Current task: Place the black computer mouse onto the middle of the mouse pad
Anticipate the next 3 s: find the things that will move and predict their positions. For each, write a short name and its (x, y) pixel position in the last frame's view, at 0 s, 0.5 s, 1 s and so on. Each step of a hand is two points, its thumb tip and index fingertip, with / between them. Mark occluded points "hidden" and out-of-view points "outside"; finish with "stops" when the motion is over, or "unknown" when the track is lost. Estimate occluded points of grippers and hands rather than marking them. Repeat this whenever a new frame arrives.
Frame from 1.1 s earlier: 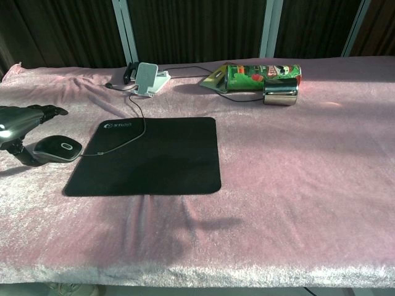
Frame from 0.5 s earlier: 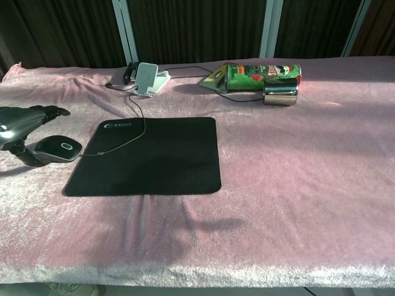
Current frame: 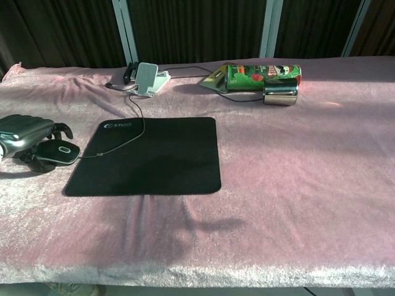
black computer mouse: (56, 152) (65, 146) (102, 142) (139, 148) (143, 149) stops
robot hand: (54, 166)/(70, 138) (65, 162)/(77, 135) (101, 159)/(114, 130) (136, 165)/(151, 131) (131, 166)/(151, 121) (72, 158)/(96, 100) (2, 146)/(28, 78)

